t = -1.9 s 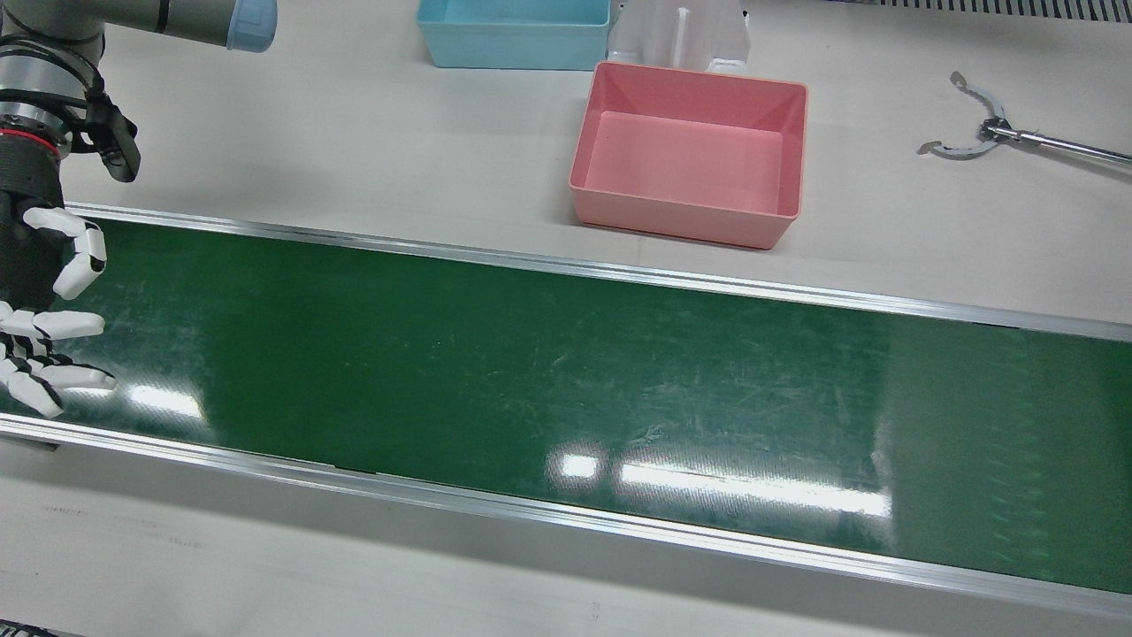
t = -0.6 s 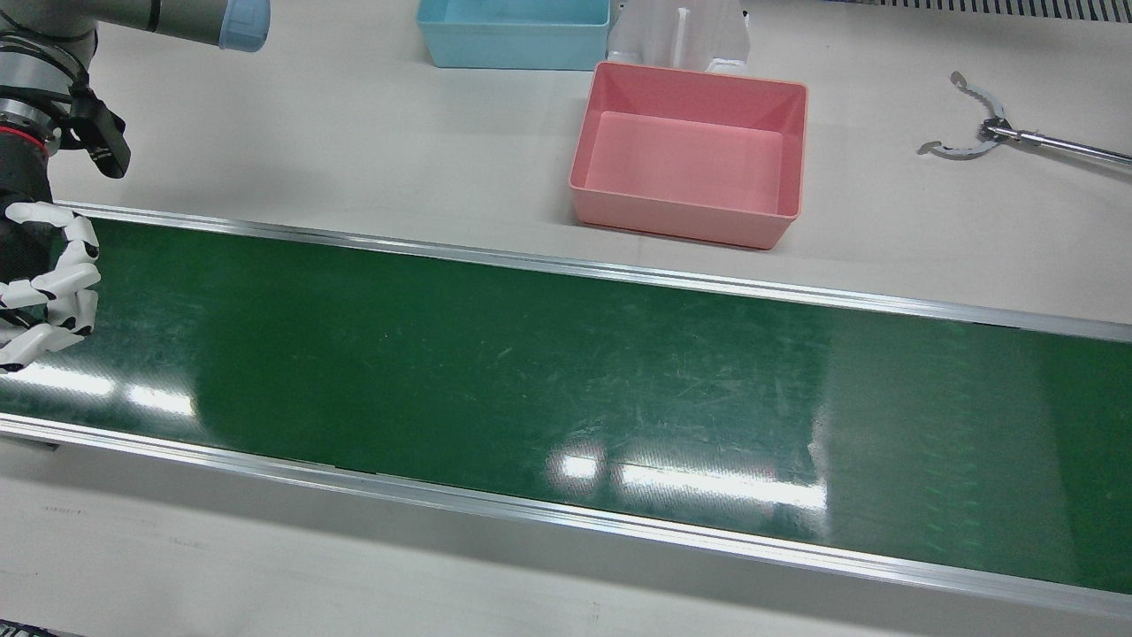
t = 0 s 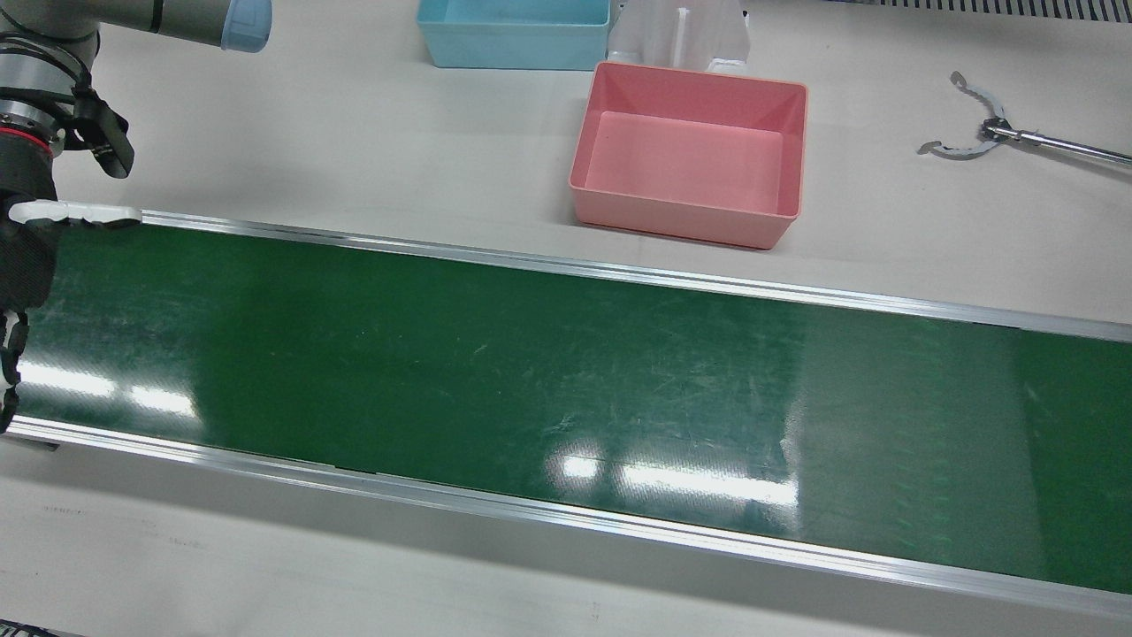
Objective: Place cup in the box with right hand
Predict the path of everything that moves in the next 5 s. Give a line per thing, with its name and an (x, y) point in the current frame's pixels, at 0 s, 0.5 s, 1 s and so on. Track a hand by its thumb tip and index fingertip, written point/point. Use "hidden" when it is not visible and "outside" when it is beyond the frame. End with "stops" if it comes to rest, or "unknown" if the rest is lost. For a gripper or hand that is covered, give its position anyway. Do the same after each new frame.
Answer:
five-fingered robot hand: (140, 216)/(12, 382) (141, 210)/(15, 383) (147, 213)/(20, 389) (163, 229)/(32, 405) (175, 242)/(41, 416) (175, 246)/(43, 416) (179, 247)/(50, 418) (183, 251)/(56, 419) (194, 255)/(71, 419) (221, 257)/(109, 419) (258, 259)/(156, 419)

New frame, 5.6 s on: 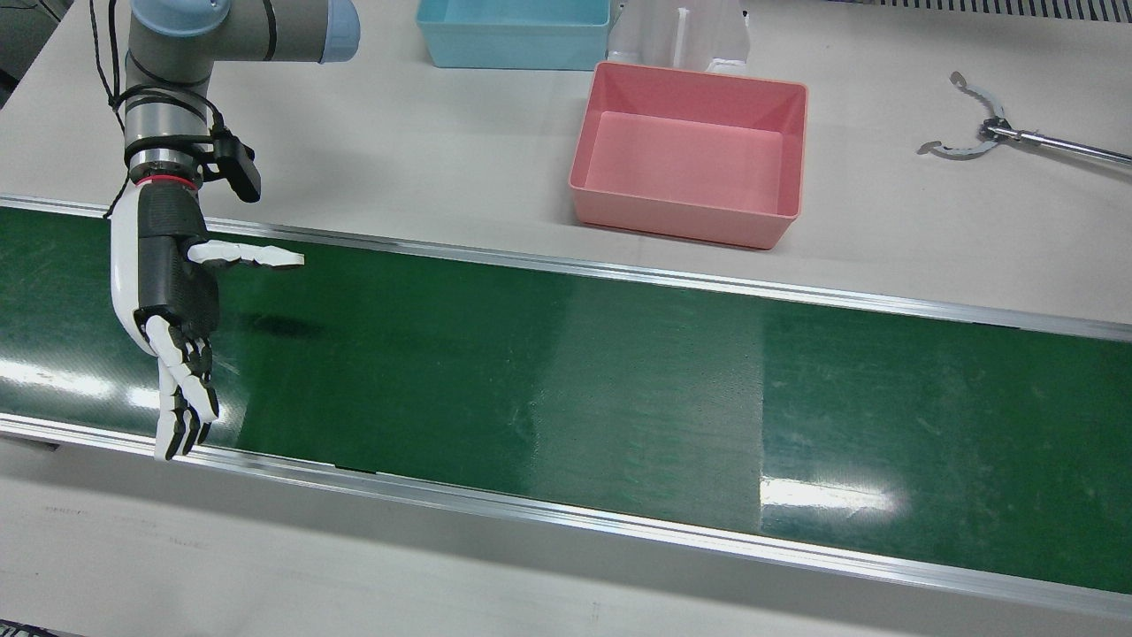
light blue plastic cup: hidden hidden hidden (1127, 459) (1119, 454) (1107, 445) (1093, 439) (1079, 434) (1062, 429) (1039, 425) (1013, 422)
five-fingered robot hand: (302, 260)/(214, 419) (306, 265)/(212, 419) (309, 270)/(209, 418) (311, 276)/(208, 417) (311, 286)/(211, 413) (314, 282)/(215, 412) (320, 275)/(220, 408) (325, 269)/(226, 402) (329, 262)/(230, 396) (327, 254)/(228, 390) (325, 252)/(226, 389)

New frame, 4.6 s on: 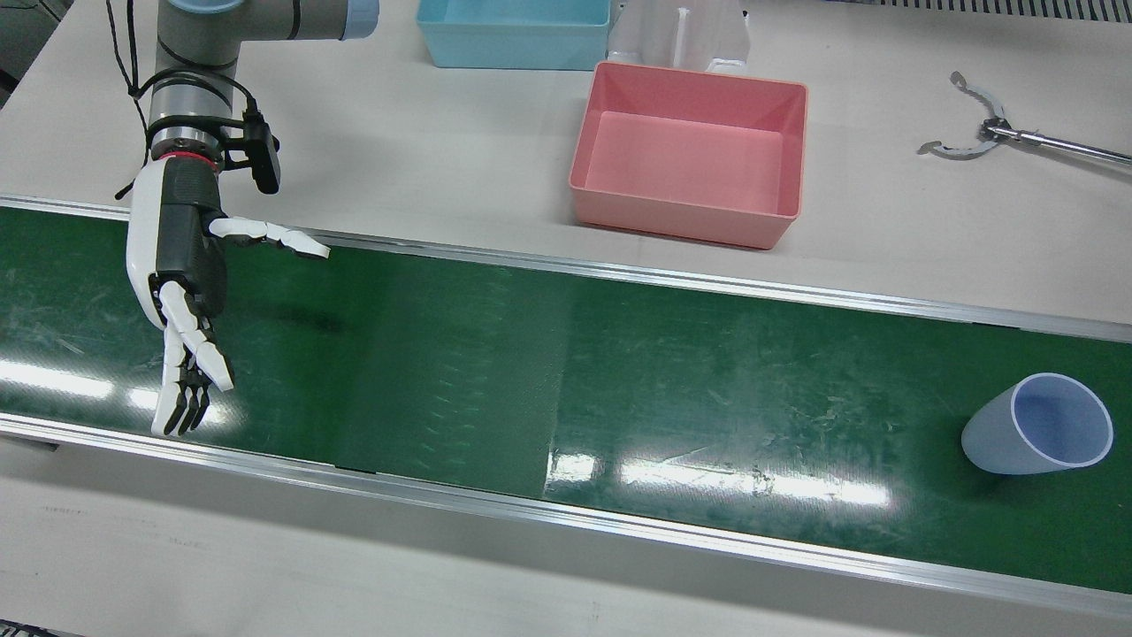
light blue plastic cup: (1036, 425) (1010, 421) (983, 418) (956, 414) (928, 410) (901, 406) (876, 401) (851, 397) (825, 394) (799, 391) (774, 388)
five-fingered robot hand: (327, 253)/(228, 389) (325, 252)/(225, 389) (323, 250)/(223, 389) (319, 255)/(219, 393) (312, 269)/(213, 402) (303, 282)/(214, 405) (289, 294)/(229, 394) (280, 300)/(237, 388) (293, 278)/(222, 400) (306, 256)/(207, 411) (316, 251)/(218, 413)

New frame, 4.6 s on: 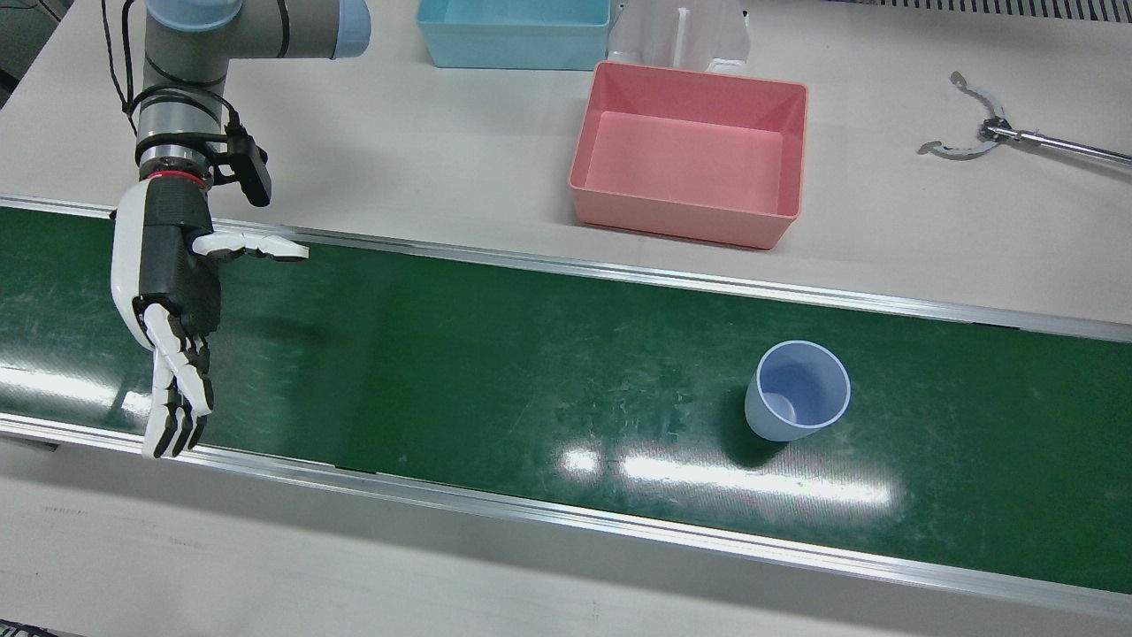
light blue plastic cup: (796, 391) (771, 387) (746, 383) (719, 379) (694, 375) (668, 372) (642, 368) (617, 365) (593, 362) (568, 359) (543, 356)
five-fingered robot hand: (308, 253)/(205, 412) (317, 251)/(220, 413) (326, 250)/(234, 414) (327, 255)/(235, 412) (328, 255)/(236, 412) (328, 256)/(237, 412) (329, 257)/(239, 412) (332, 255)/(244, 412) (336, 254)/(249, 412) (342, 253)/(257, 412) (350, 253)/(266, 411)

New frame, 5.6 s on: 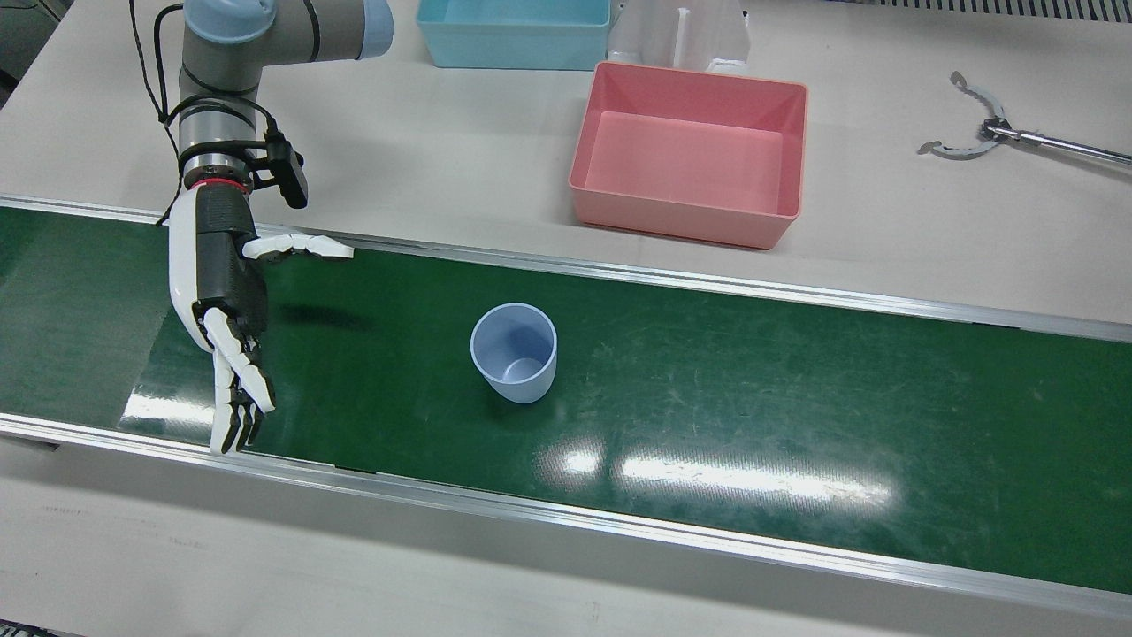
light blue plastic cup: (515, 352) (490, 349) (466, 346) (445, 343) (422, 340) (400, 337) (379, 334) (361, 331) (345, 326) (347, 293) (350, 260)
five-fingered robot hand: (352, 253)/(271, 410) (355, 245)/(273, 409) (360, 246)/(278, 410) (368, 260)/(290, 412) (373, 283)/(300, 406) (378, 295)/(310, 402) (382, 283)/(318, 404) (386, 277)/(325, 405) (389, 278)/(332, 403) (391, 244)/(351, 361) (393, 211)/(370, 318)

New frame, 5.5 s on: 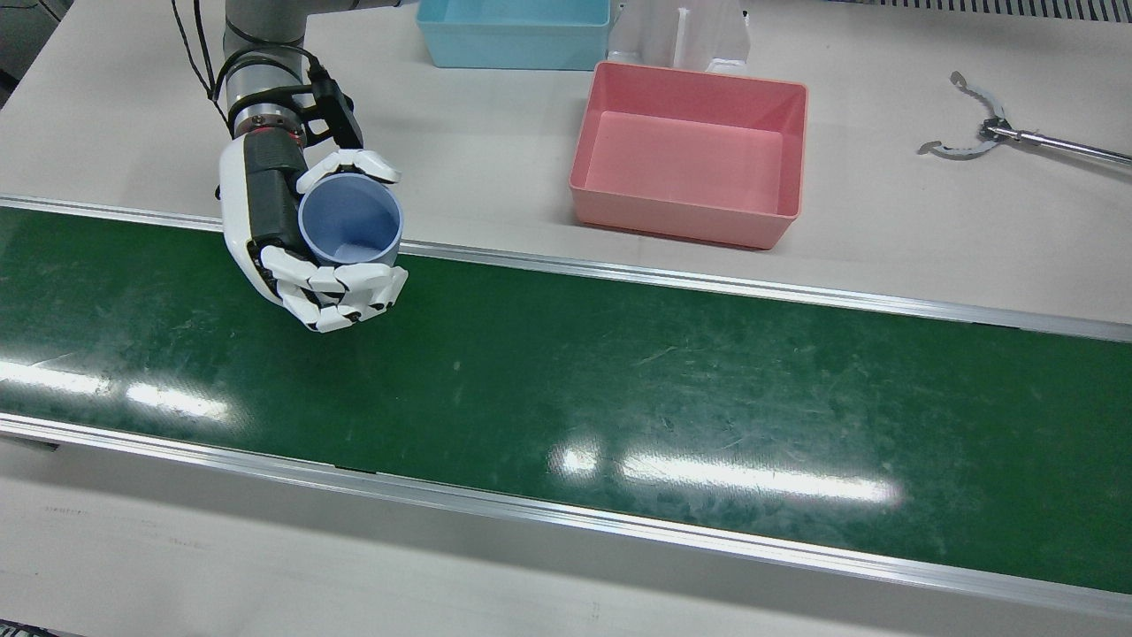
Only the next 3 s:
light blue plastic cup: (352, 227) (463, 185) (574, 144) (685, 102) (708, 136) (727, 172) (743, 203)
five-fingered robot hand: (394, 177)/(389, 276) (502, 140)/(507, 232) (610, 102)/(625, 189) (717, 65)/(743, 145) (613, 113)/(641, 184) (501, 164)/(530, 227) (405, 207)/(435, 264)

